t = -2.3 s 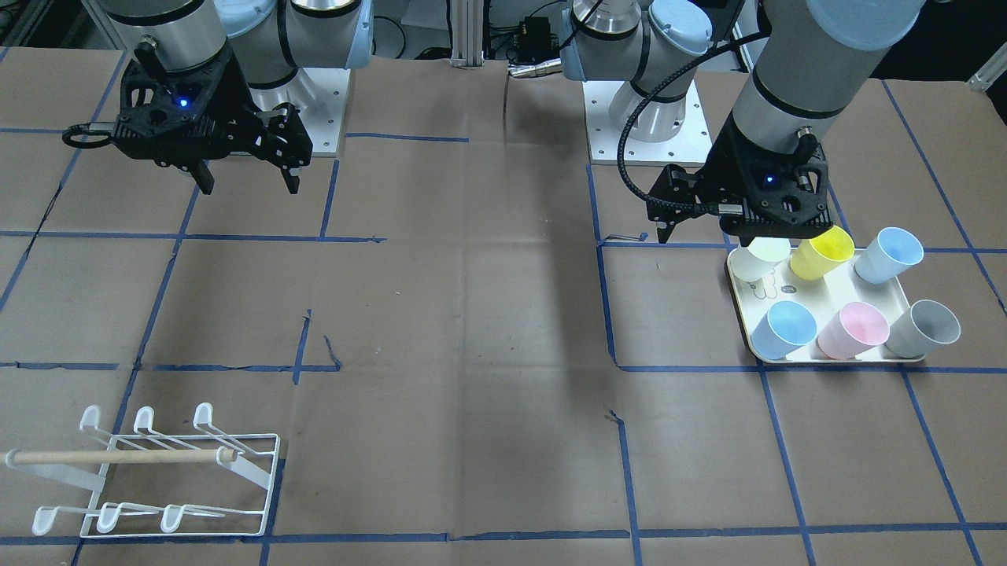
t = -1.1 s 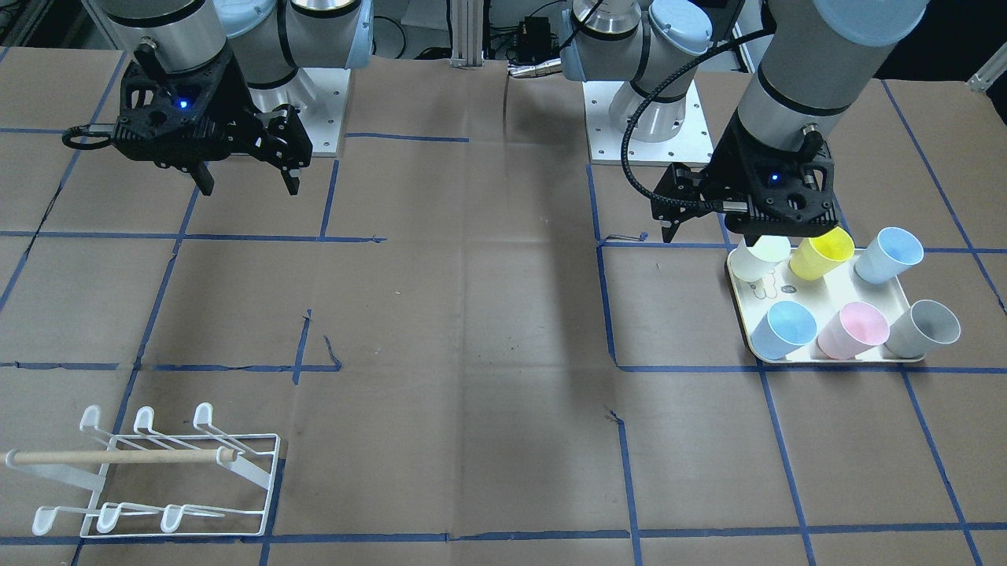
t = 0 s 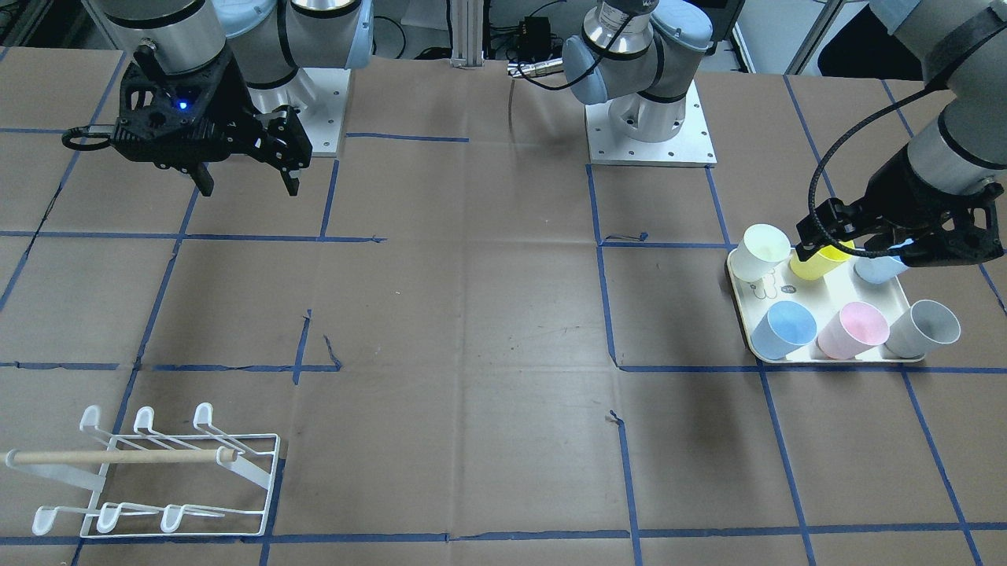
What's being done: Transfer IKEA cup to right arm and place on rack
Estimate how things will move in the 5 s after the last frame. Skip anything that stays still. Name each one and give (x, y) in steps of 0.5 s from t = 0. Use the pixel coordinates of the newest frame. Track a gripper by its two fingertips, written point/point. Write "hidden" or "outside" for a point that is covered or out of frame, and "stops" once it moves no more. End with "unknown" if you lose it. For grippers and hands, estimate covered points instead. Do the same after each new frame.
light blue cup: (782, 330) (782, 330) (782, 330) (782, 330) (785, 331) (792, 333) (807, 326) (834, 297) (847, 295) (835, 344) (775, 334)
robot's left gripper: (863, 252)/(800, 255) (831, 280)/(772, 279) (806, 303)/(750, 300) (799, 319)/(745, 315) (799, 329)/(748, 324) (780, 330)/(767, 329) (790, 320)/(789, 320) (825, 275)/(823, 275) (843, 274)/(842, 274) (822, 320)/(820, 319) (763, 328)/(761, 327)
robot's right gripper: (292, 190)/(214, 190) (292, 190)/(215, 191) (293, 192)/(217, 193) (294, 216)/(217, 218) (315, 243)/(237, 252) (328, 259)/(257, 265) (367, 250)/(314, 254) (392, 242)/(354, 247) (407, 219)/(387, 233) (418, 197)/(409, 214) (411, 195)/(404, 215)

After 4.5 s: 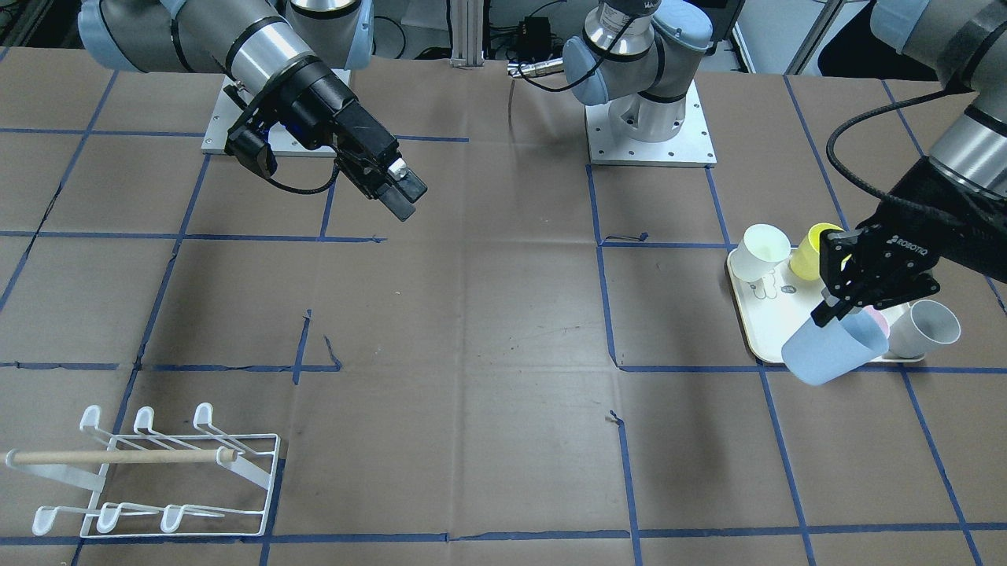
light blue cup: (834, 347) (771, 332) (707, 318) (646, 303) (595, 289) (544, 275) (532, 269) (526, 264) (523, 262) stops
robot's left gripper: (818, 322)/(817, 322) (758, 327)/(756, 326) (696, 295)/(694, 294) (628, 268)/(626, 267) (566, 253)/(565, 252) (534, 242)/(533, 241) (520, 236)/(519, 235) (520, 232)/(518, 230) (513, 228)/(512, 227) stops
robot's right gripper: (417, 197)/(408, 214) (411, 196)/(404, 215) (411, 215)/(403, 228) (412, 229)/(405, 238) (411, 238)/(404, 245) (410, 249)/(404, 253) (401, 258)/(397, 258) (412, 262)/(411, 256) (439, 253)/(434, 248) (470, 253)/(460, 247) (487, 253)/(477, 246)

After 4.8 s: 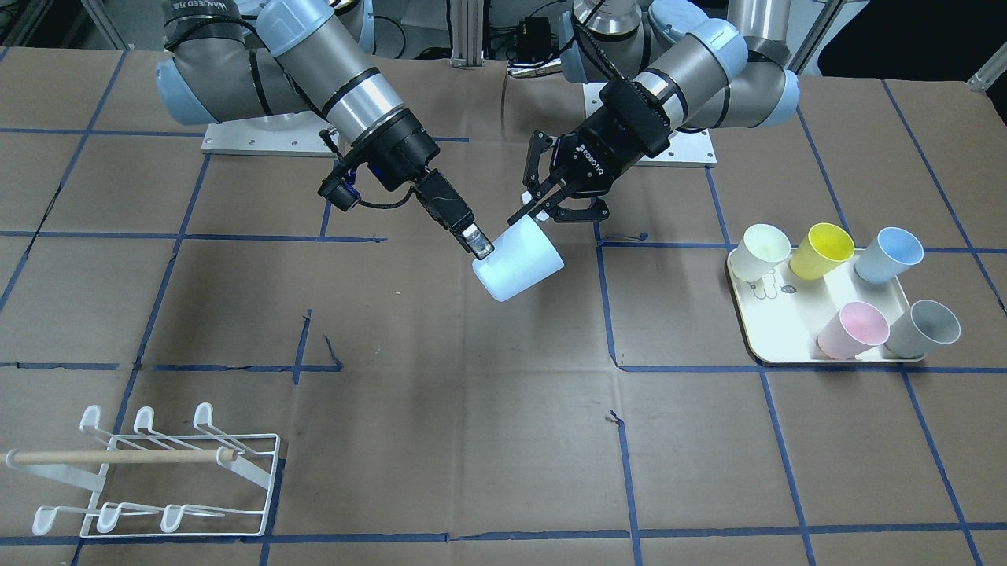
light blue cup: (518, 259) (518, 259) (518, 259) (518, 259) (519, 258) (520, 257) (516, 259) (501, 269) (482, 280) (393, 315) (288, 351)
robot's left gripper: (512, 227)/(510, 226) (511, 227)/(510, 225) (511, 226)/(510, 224) (511, 226)/(510, 224) (511, 225)/(510, 224) (512, 224)/(509, 221) (518, 231)/(505, 215) (552, 238)/(502, 179) (603, 229)/(548, 174) (667, 271)/(607, 232) (715, 291)/(652, 277)
robot's right gripper: (484, 252)/(473, 246) (491, 261)/(481, 253) (505, 278)/(493, 267) (510, 280)/(497, 269) (512, 282)/(501, 272) (513, 283)/(503, 275) (514, 282)/(504, 274) (514, 283)/(504, 275) (476, 308)/(470, 300) (368, 349)/(354, 353) (285, 374)/(254, 386)

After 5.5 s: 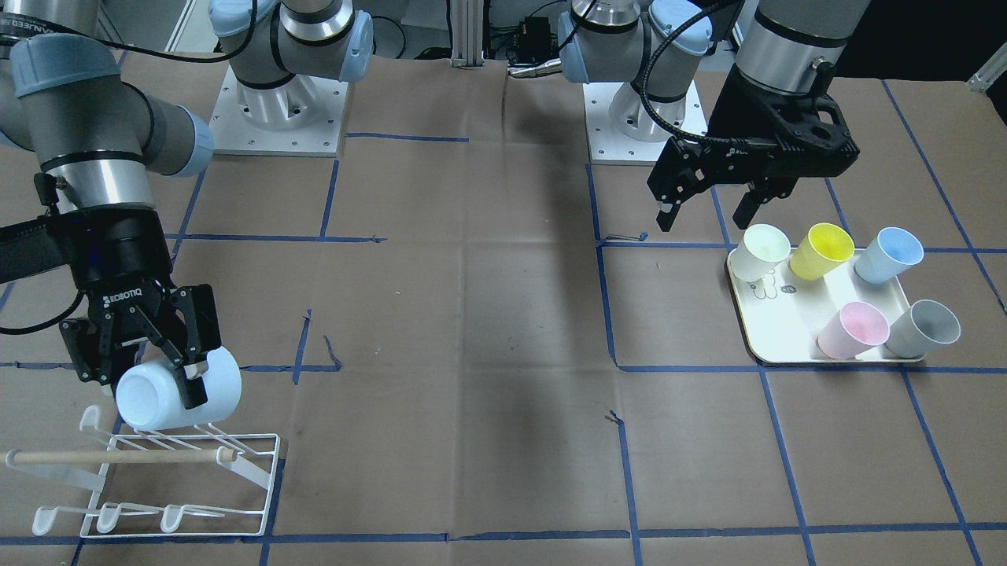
light blue cup: (178, 390) (159, 429) (139, 469) (120, 508) (139, 523) (160, 525) (173, 516) (178, 519) (183, 522) stops
white cup: (760, 253) (760, 253) (760, 253) (760, 253) (760, 253) (760, 253) (760, 253) (767, 254) (774, 254) (792, 250) (853, 225)
robot's left gripper: (735, 227)/(666, 228) (774, 199)/(703, 199) (829, 185)/(767, 183) (823, 190)/(768, 189) (803, 216)/(751, 215) (777, 243)/(728, 242) (767, 247)/(721, 246) (763, 248)/(728, 248) (749, 248)/(748, 248) (771, 239)/(770, 239) (836, 203)/(835, 203)
robot's right gripper: (195, 403)/(140, 416) (149, 427)/(79, 437) (121, 487)/(45, 498) (136, 523)/(62, 534) (168, 541)/(97, 553) (182, 539)/(115, 551) (194, 527)/(130, 538) (198, 518)/(108, 533) (190, 492)/(101, 508) (268, 401)/(207, 421) (358, 330)/(342, 341)

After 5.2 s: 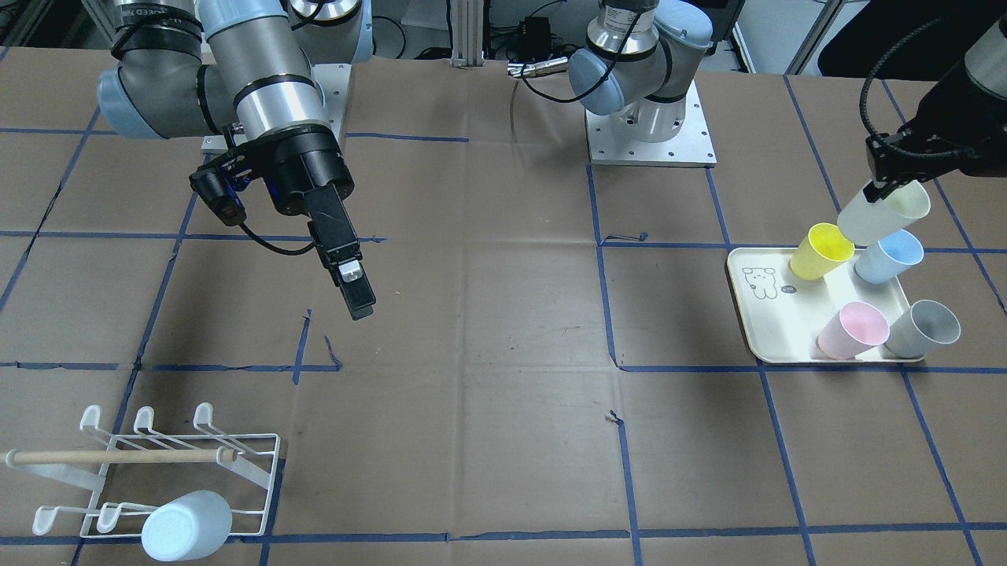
white cup: (883, 212) (863, 286) (844, 359) (764, 372) (662, 362) (593, 357) (562, 357) (530, 357) (509, 355) stops
robot's left gripper: (868, 198)/(867, 198) (877, 260)/(876, 260) (842, 321)/(841, 320) (789, 370)/(788, 369) (673, 348)/(671, 347) (562, 311)/(560, 310) (515, 320)/(514, 319) (510, 316)/(509, 315) (508, 312)/(507, 311) stops
robot's right gripper: (362, 306)/(362, 315) (363, 299)/(369, 306) (361, 305)/(367, 310) (358, 309)/(365, 312) (356, 310)/(363, 313) (354, 312)/(362, 314) (352, 318)/(359, 317) (406, 315)/(406, 313) (438, 327)/(433, 324) (476, 349)/(465, 345) (495, 367)/(480, 360)

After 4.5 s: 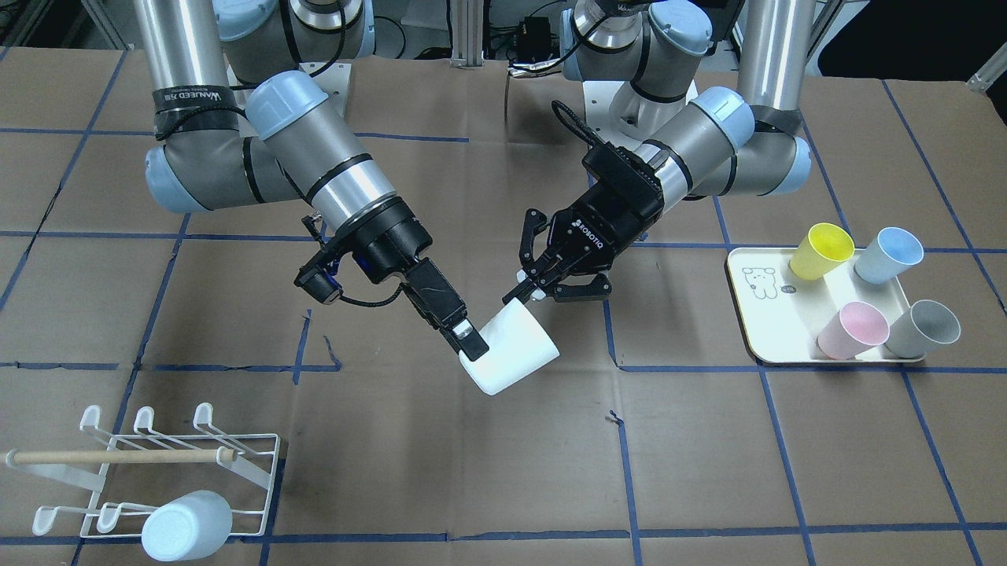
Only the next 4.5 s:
white cup: (508, 347) (508, 347) (508, 347) (509, 347) (511, 346) (511, 344) (493, 349) (438, 368) (320, 395) (166, 426)
robot's left gripper: (507, 307)/(506, 306) (507, 307)/(506, 306) (507, 306)/(506, 305) (507, 306)/(506, 305) (508, 306)/(506, 305) (524, 321)/(497, 292) (565, 330)/(510, 275) (674, 314)/(608, 260) (748, 345)/(673, 298) (791, 394)/(715, 370)
robot's right gripper: (478, 351)/(466, 346) (496, 368)/(482, 361) (506, 369)/(491, 361) (510, 370)/(497, 362) (512, 370)/(501, 364) (512, 370)/(500, 364) (511, 369)/(500, 363) (473, 386)/(465, 381) (327, 412)/(312, 420) (188, 441)/(147, 456)

